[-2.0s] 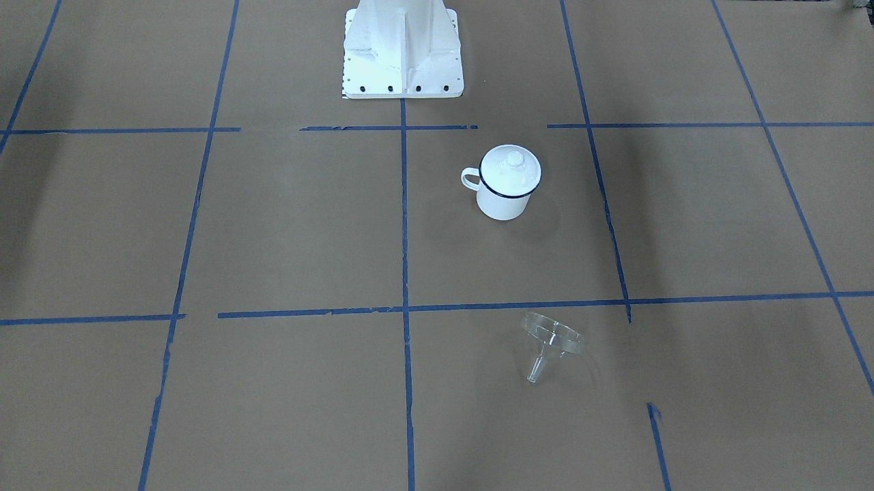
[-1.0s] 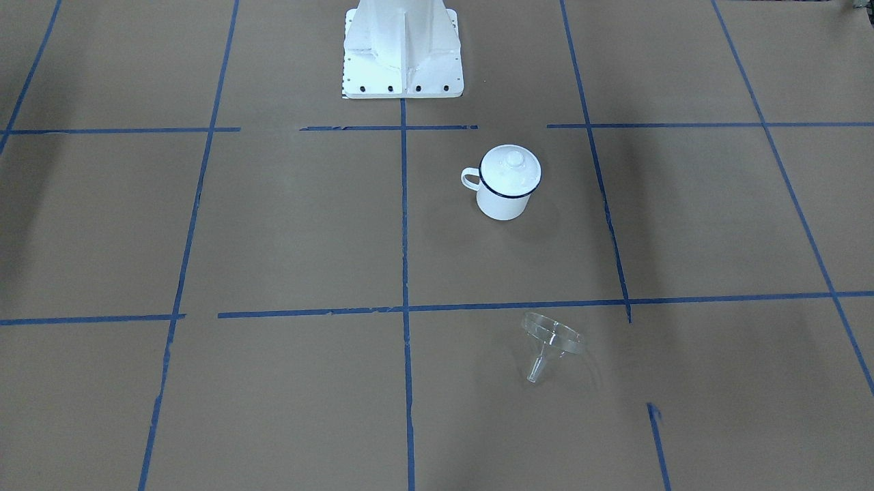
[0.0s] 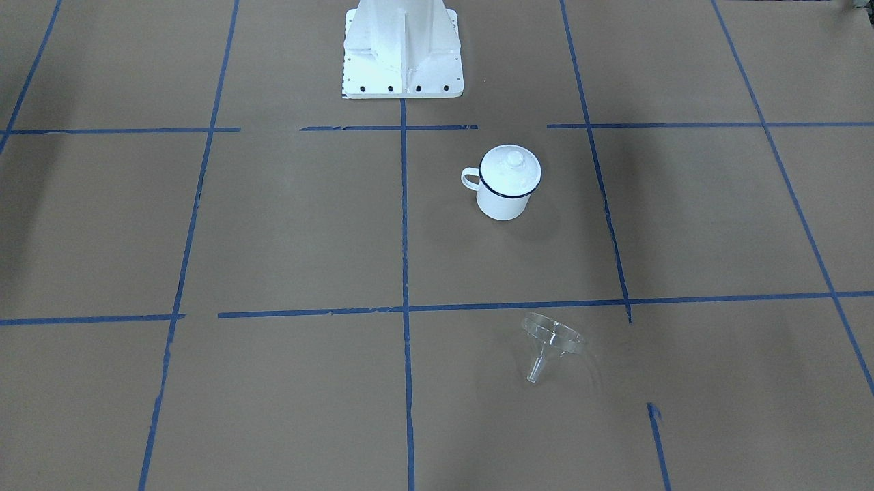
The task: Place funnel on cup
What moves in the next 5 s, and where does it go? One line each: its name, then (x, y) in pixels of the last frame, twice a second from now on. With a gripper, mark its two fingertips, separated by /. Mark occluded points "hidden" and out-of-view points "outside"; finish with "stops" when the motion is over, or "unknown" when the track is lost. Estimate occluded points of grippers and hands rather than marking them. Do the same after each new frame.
white round lid with knob: (511, 169) (511, 169) (511, 169) (511, 169) (511, 169) (511, 169) (511, 169) (511, 169) (513, 168) (522, 162) (537, 149)
robot's left gripper: outside outside/(852, 192) (744, 173)/(702, 184) (631, 165)/(590, 184) (569, 156)/(529, 177) (543, 156)/(507, 174) (532, 156)/(500, 172) (529, 156)/(499, 171) (525, 155)/(498, 169) (520, 158)/(505, 165) (547, 133)/(531, 141)

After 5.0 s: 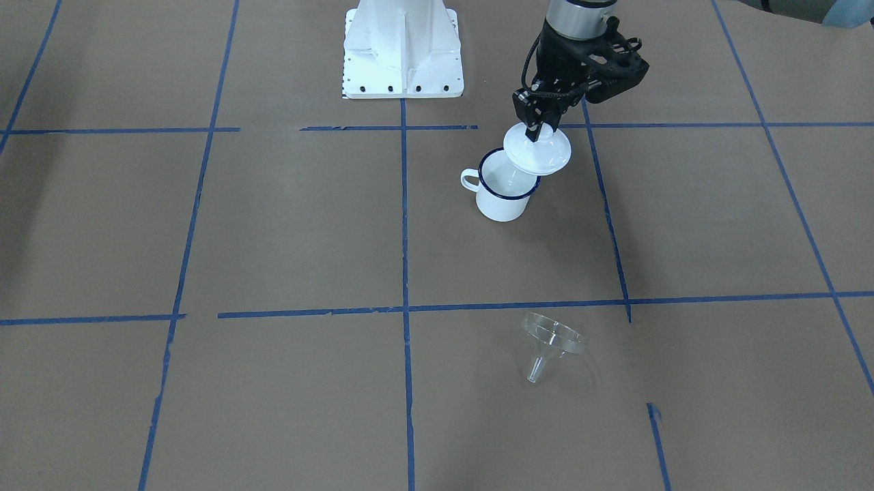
white round lid with knob: (537, 149) (568, 144) (560, 148) (557, 151) (561, 154) stops
robot's left gripper: (547, 133)/(531, 141) (584, 128)/(569, 136) (578, 135)/(565, 142) (562, 141)/(550, 148) (564, 145)/(553, 153) (576, 143)/(558, 155) (589, 142)/(558, 162) (595, 205)/(570, 228) (586, 272)/(579, 296) (579, 311)/(580, 335) (575, 321)/(578, 342)

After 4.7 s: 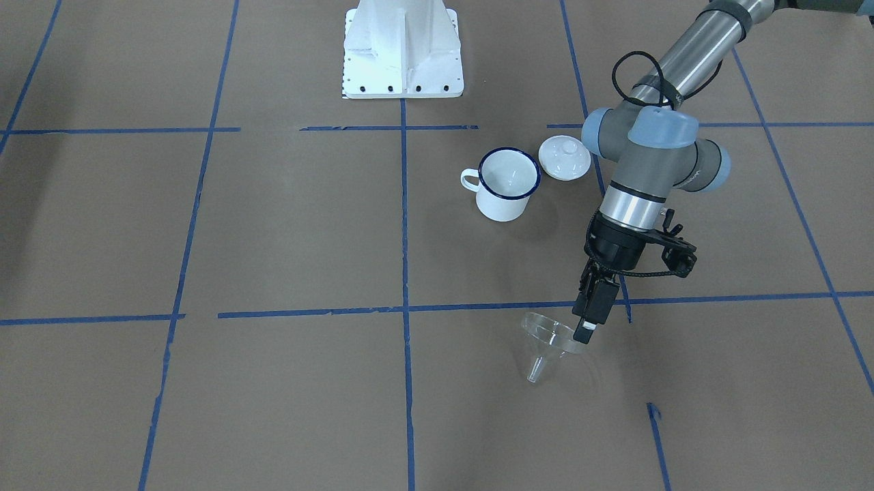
clear glass funnel: (552, 342) (552, 342) (552, 342) (552, 342) (552, 342) (552, 342) (552, 341) (544, 289) (534, 214) (526, 161) (524, 145)
robot's left gripper: (579, 316)/(581, 339) (572, 324)/(575, 343) (566, 335)/(568, 352) (562, 344)/(564, 353) (563, 346)/(564, 353) (562, 349)/(562, 352) (559, 347)/(559, 348) (535, 307)/(535, 308) (527, 224)/(526, 225) (510, 173)/(509, 174) (506, 166)/(505, 167)

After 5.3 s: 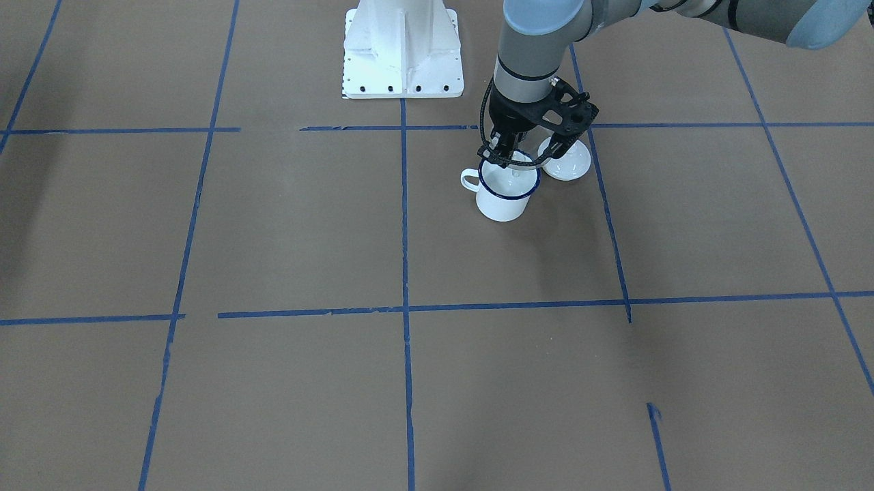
clear glass funnel: (522, 149) (518, 157) (516, 161) (514, 165) stops
robot's left gripper: (503, 164)/(502, 166) (495, 170)/(494, 171) (494, 175)/(492, 176) (489, 176)/(488, 177) (488, 177)/(487, 178) (488, 177)/(487, 177) (489, 178)/(487, 179) (489, 179)/(487, 179) (489, 180)/(487, 180) (490, 184)/(489, 184) (496, 184)/(485, 189)

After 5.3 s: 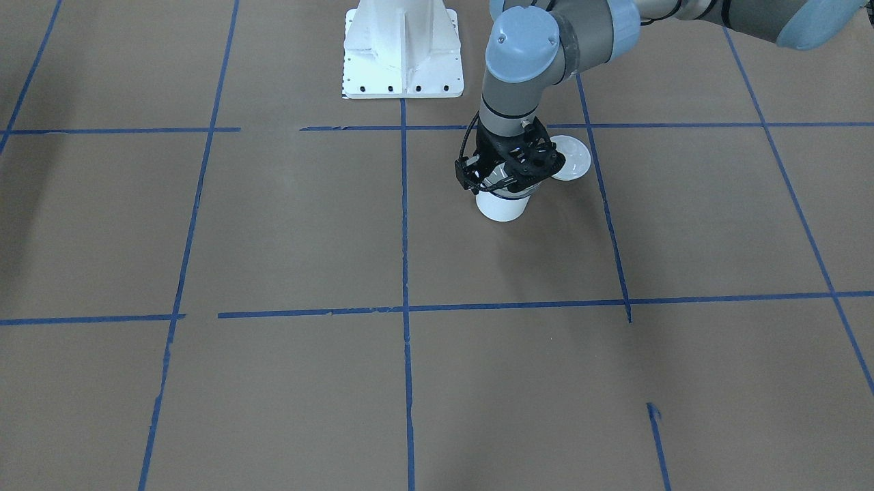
robot's left gripper: (506, 177)/(477, 191) (559, 175)/(512, 193) (703, 189)/(646, 198) outside/(838, 197) outside outside stops

